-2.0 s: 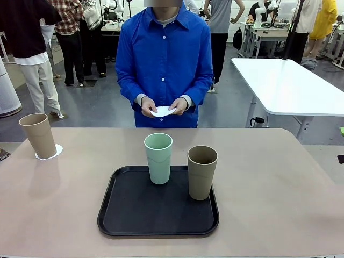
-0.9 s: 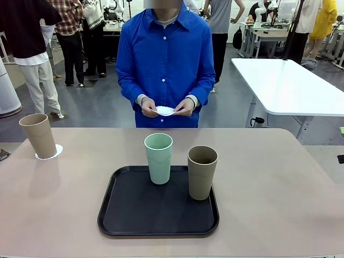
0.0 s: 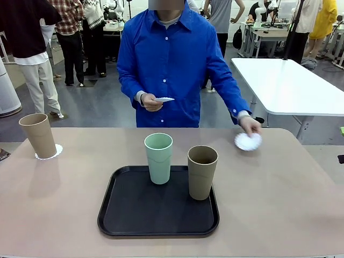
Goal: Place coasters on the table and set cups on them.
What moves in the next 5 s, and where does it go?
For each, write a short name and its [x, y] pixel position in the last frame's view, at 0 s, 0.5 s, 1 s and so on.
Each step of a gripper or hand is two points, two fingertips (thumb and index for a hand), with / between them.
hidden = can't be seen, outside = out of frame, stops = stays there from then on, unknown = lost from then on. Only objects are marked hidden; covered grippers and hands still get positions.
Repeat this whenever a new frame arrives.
white paper coaster: [248, 141] [267, 151] stops
white paper coaster: [163, 99] [161, 101] [156, 103] [151, 105] [148, 106] [147, 106] [152, 106] [157, 105] stops
hand on the left: [160, 102]/[162, 104] [157, 104]/[160, 106] [151, 105]/[154, 107] [145, 106]/[149, 109] [142, 106]/[146, 110] [142, 107]/[146, 110] [147, 106]/[151, 109] [152, 105]/[155, 108] stops
hand on the right: [250, 135]/[255, 137] [267, 145]/[272, 143] [219, 129]/[221, 129] [171, 113]/[169, 115] [152, 107]/[148, 110] [150, 108]/[147, 110] [157, 106]/[155, 109] [163, 104]/[162, 108] stops
robot's right gripper: [339, 159]/[341, 133] [339, 159]/[341, 133] [339, 159]/[341, 133] [339, 159]/[341, 133] outside/[343, 118] [312, 117]/[300, 127] [282, 132]/[272, 149] [274, 130]/[268, 146] [264, 122]/[265, 136] [250, 142]/[255, 160] [250, 148]/[257, 166]

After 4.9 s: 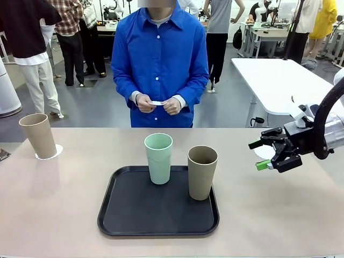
brown cup: [202, 173] [202, 173] [202, 173] [202, 173] [202, 173] [202, 173] [202, 173] [201, 173] [201, 173] [201, 160] [201, 139]
hand on the left: [152, 103]/[156, 106] [152, 103]/[155, 106] [152, 102]/[155, 105] [152, 102]/[156, 105] [153, 102]/[157, 105] [154, 104]/[157, 107] [148, 118]/[146, 121] [138, 129]/[134, 133] [135, 130]/[131, 135] stops
robot's right gripper: [249, 148]/[256, 166] [240, 144]/[247, 162] [227, 146]/[231, 163] [219, 155]/[225, 171] [213, 157]/[220, 174] [209, 162]/[215, 179] [204, 164]/[211, 181] [200, 166]/[207, 183] [195, 169]/[202, 186] [192, 177]/[193, 179] [193, 150]/[197, 163]

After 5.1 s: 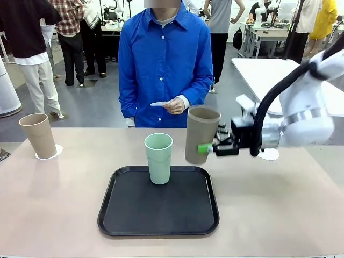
brown cup: [202, 134] [201, 101] [220, 91] [265, 73] [303, 64] [321, 65] [305, 86] [289, 111] [282, 124] [278, 127] [277, 128]
robot's right gripper: [193, 137]/[197, 151] [192, 103]/[194, 112] [198, 101]/[200, 110] [270, 68]/[269, 75] [324, 61]/[322, 65] [325, 62]/[322, 66] [290, 93]/[291, 103] [285, 112]/[287, 121] [276, 125]/[279, 132] [272, 128]/[275, 135] [272, 129]/[274, 135]

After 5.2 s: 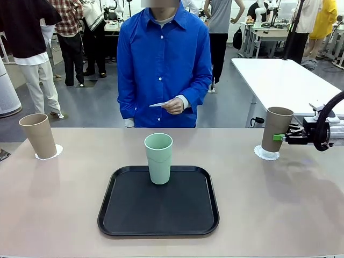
brown cup: [277, 129] [275, 132] [273, 136] [274, 137] stops
robot's right gripper: [271, 129]/[274, 137] [269, 132]/[271, 140] [267, 136]/[270, 145] [268, 135]/[272, 146] [268, 136]/[272, 147] [270, 136]/[274, 146] [274, 137]/[279, 148] [278, 138]/[283, 149] [291, 136]/[294, 146] [317, 131]/[313, 142] [316, 121]/[307, 133]

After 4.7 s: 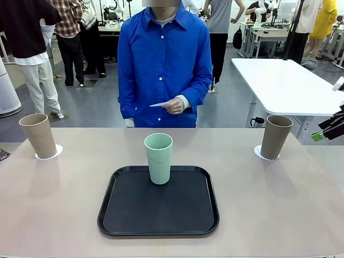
hand on the right: [166, 103]/[162, 106] [166, 103]/[162, 106] [166, 103]/[162, 106] [166, 103]/[162, 106] [166, 103]/[162, 106] [167, 103]/[163, 106] [167, 103]/[163, 106] [167, 104]/[163, 107] [167, 104]/[163, 107] [167, 114]/[166, 117] [167, 126]/[169, 131]
robot's right gripper: [321, 128]/[314, 138] [309, 116]/[300, 129] [304, 117]/[294, 130] [304, 115]/[295, 128] [308, 115]/[296, 127] outside/[314, 146] [340, 136]/[320, 125] outside outside outside outside

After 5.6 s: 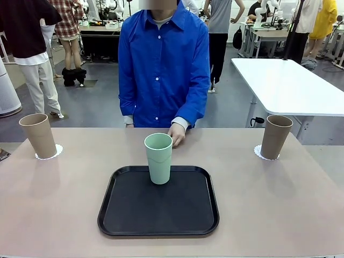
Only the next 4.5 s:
hand on the right: [168, 141]/[173, 146] [181, 136]/[184, 141] [188, 132]/[191, 137] [187, 132]/[190, 137] [187, 131]/[189, 137] [190, 131]/[193, 137] stops

